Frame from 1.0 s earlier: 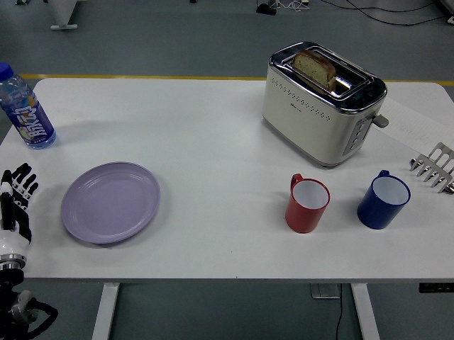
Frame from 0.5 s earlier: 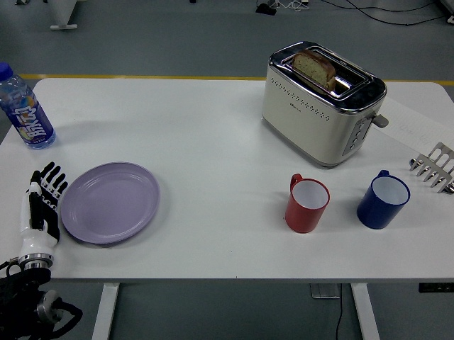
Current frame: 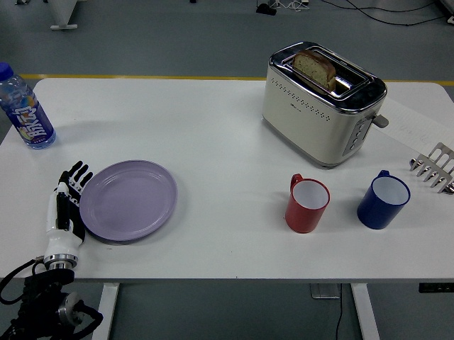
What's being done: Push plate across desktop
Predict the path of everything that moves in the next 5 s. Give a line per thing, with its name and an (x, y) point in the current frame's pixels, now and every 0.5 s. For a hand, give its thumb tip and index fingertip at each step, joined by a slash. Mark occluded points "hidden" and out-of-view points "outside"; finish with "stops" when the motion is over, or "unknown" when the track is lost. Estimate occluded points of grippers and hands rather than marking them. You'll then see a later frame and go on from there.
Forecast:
purple plate: (128, 200) (153, 205) (184, 216) (208, 229) (219, 234) stops
black and white robot hand: (65, 172)/(80, 162) (91, 170)/(106, 161) (123, 173)/(140, 164) (148, 180)/(167, 171) (158, 180)/(178, 172) (128, 168)/(147, 159) (42, 145)/(55, 137) (0, 131)/(2, 121) outside outside outside

